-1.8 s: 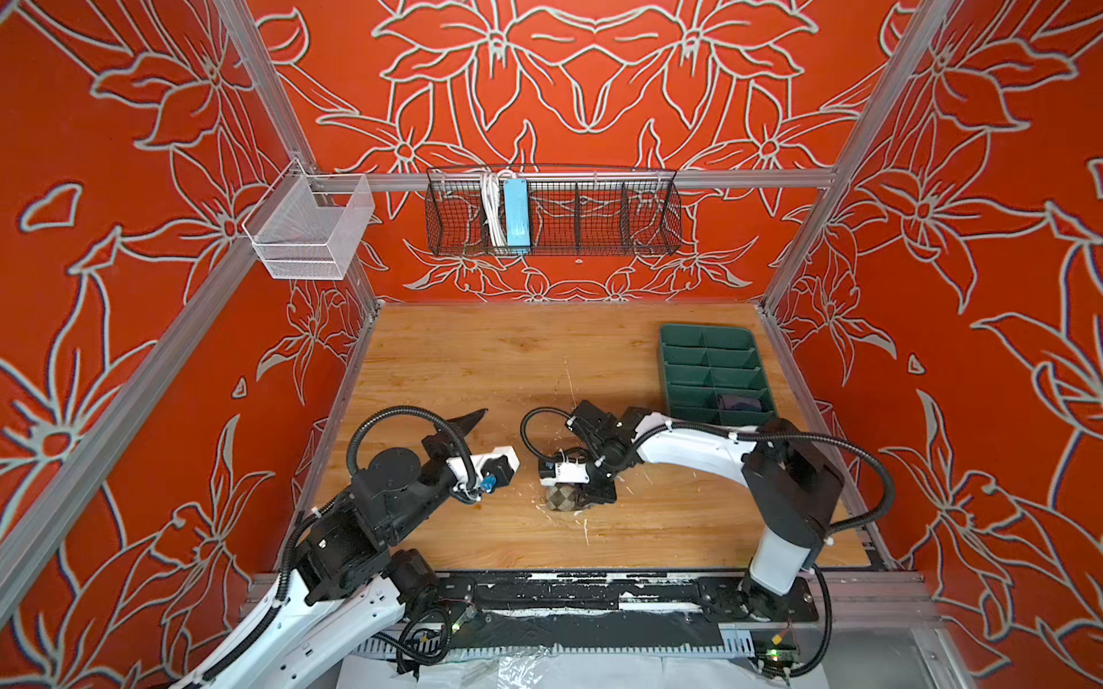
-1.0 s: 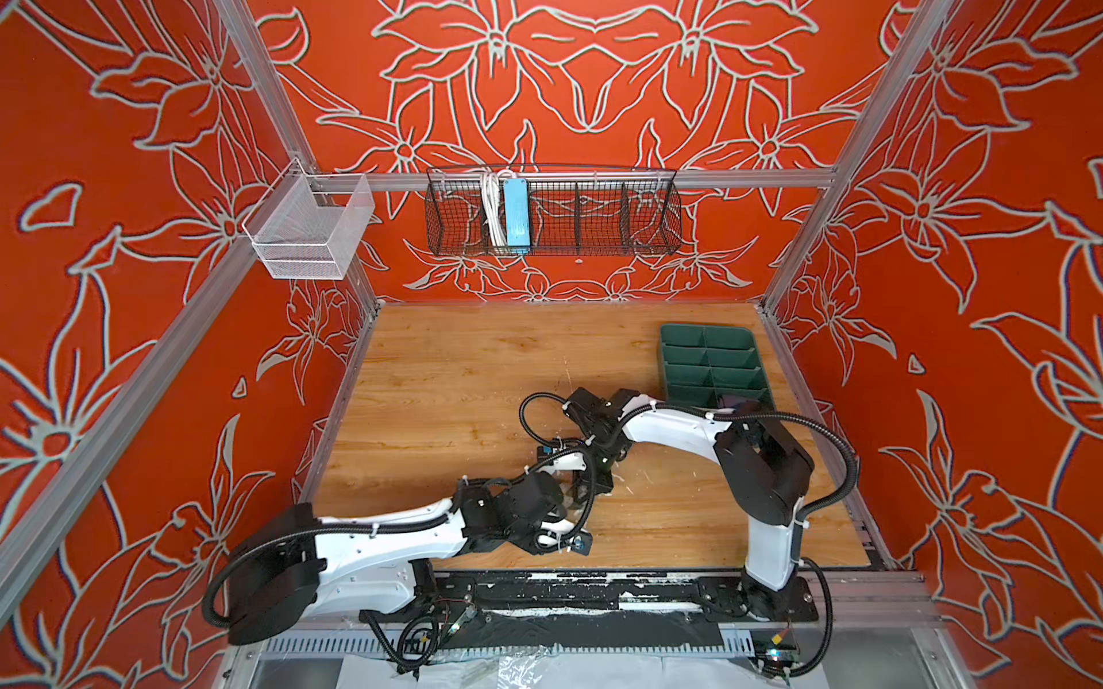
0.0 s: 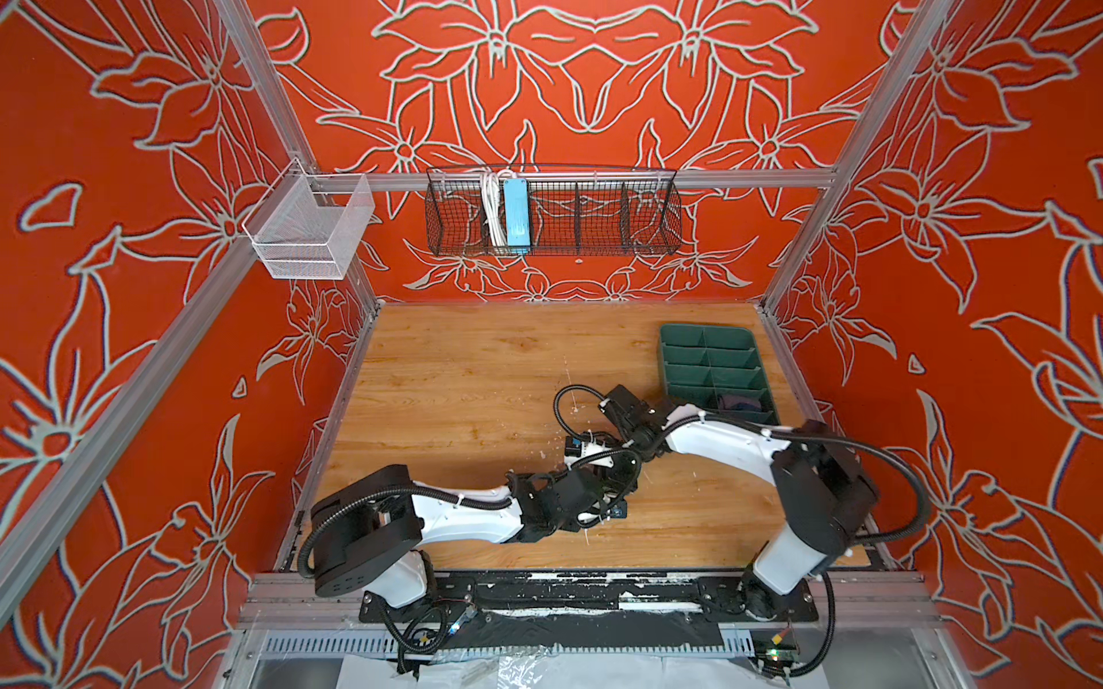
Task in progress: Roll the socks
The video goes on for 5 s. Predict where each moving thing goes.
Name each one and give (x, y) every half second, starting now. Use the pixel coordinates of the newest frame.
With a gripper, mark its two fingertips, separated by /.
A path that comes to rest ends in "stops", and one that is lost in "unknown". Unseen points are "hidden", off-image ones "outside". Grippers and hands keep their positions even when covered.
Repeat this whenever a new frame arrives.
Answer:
brown patterned sock roll: hidden hidden (595, 484) (589, 484) (584, 485) (574, 489) (576, 492) (597, 469) (630, 399) (664, 363) (649, 385)
green divided tray: (715, 382) (715, 382) (715, 382) (715, 382) (715, 382) (715, 382) (715, 382) (715, 382) (715, 382) (715, 382) (693, 385)
left gripper: (598, 481)/(610, 493) (600, 479)/(608, 491) (577, 487)/(589, 489) (575, 484)/(587, 487) (571, 482)/(584, 486) (559, 483)/(574, 486) (546, 470)/(563, 475) (518, 429)/(543, 453) (484, 403)/(525, 445) stops
right gripper: (608, 482)/(622, 489) (641, 438)/(660, 460) (645, 463)/(677, 487) (610, 480)/(621, 511) (583, 491)/(593, 507) (574, 489)/(582, 504) (575, 488)/(582, 502) (595, 464)/(600, 477) (630, 394)/(634, 408) (663, 359)/(666, 371) (646, 381)/(651, 395)

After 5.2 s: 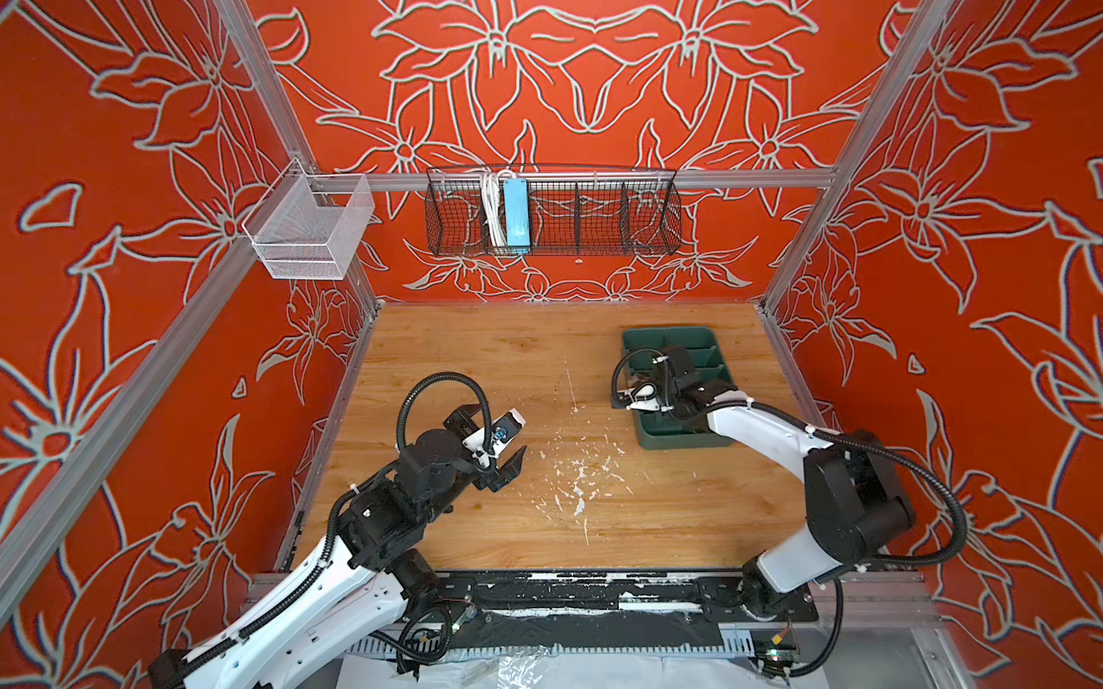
brown patterned sock roll: (639, 391) (562, 407) (559, 394) (563, 391) (573, 400) (580, 404) (584, 406) (590, 409) (589, 408) (586, 408) (578, 411)
green divided tray: (681, 386) (598, 396) (598, 396) (600, 398) (607, 401) (615, 403) (616, 403) (617, 403) (614, 401) (611, 399) (605, 407)
right gripper: (636, 388)/(641, 401) (560, 403)/(567, 415) (558, 391)/(565, 403) (564, 389)/(571, 401) (575, 398)/(581, 410) (582, 400)/(589, 412) (588, 400)/(595, 411) (591, 401)/(599, 410) (589, 400)/(598, 408) (586, 403)/(595, 412) (578, 403)/(589, 411)

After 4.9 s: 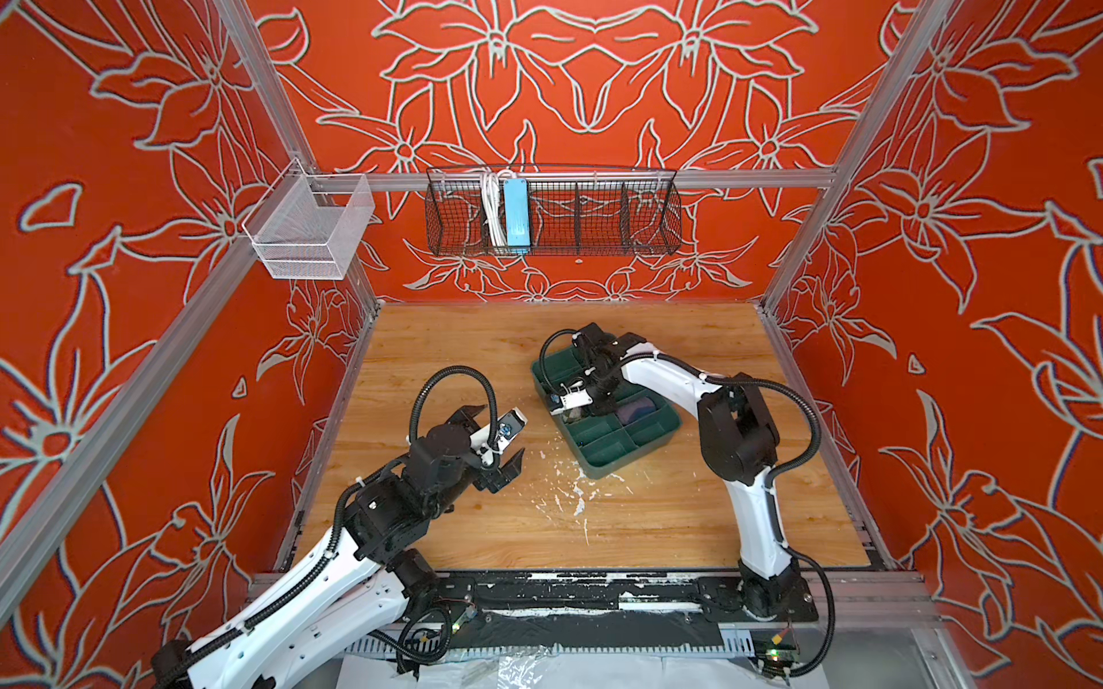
brown patterned sock roll: (577, 410) (582, 415) (582, 415) (582, 415) (582, 415) (581, 415) (579, 412) (549, 402) (536, 398) stops
green divided tray: (605, 407) (608, 412) (608, 412) (608, 412) (608, 412) (607, 412) (610, 410) (577, 403) (563, 400) stops
purple sock roll: (634, 412) (638, 420) (638, 420) (638, 420) (638, 420) hidden hidden hidden hidden hidden (586, 419)
left gripper: (484, 407)/(524, 450) (483, 405)/(524, 448) (472, 401)/(521, 439) (471, 405)/(524, 412) (493, 402)/(501, 428) (483, 414)/(493, 440) (482, 415)/(493, 443) (481, 412)/(488, 443) (476, 408)/(480, 439) (469, 404)/(470, 433) (462, 400)/(460, 427)
right gripper: (577, 403)/(588, 412) (582, 403)/(596, 410) (591, 382)/(605, 400) (605, 372)/(634, 410) (619, 407)/(633, 420) (610, 428)/(624, 438) (605, 434)/(621, 439) (569, 426)/(583, 432) (599, 426)/(618, 433) (676, 434)/(703, 441) (753, 441)/(788, 448)

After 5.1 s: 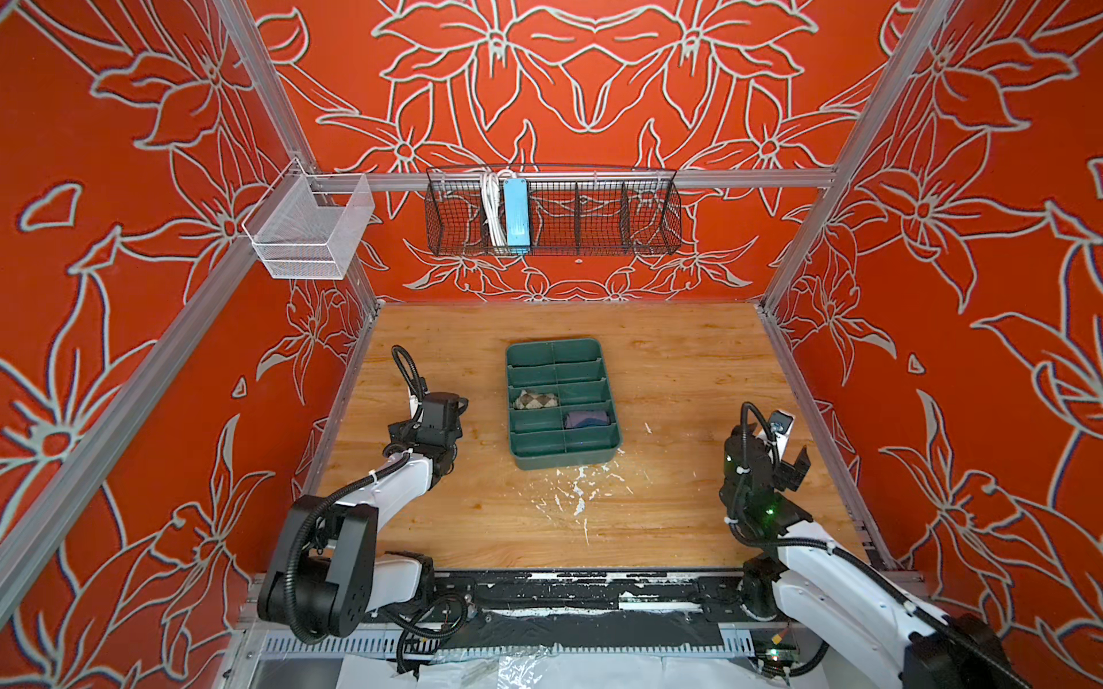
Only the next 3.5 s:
left gripper: (460, 400)/(458, 425) (469, 407)/(470, 434) (472, 409)/(474, 438) (472, 408)/(474, 438) (475, 409)/(475, 438) stops
right gripper: (769, 443)/(805, 450) (714, 418)/(725, 443) (694, 408)/(696, 438) (692, 405)/(693, 433) (685, 405)/(687, 434) stops

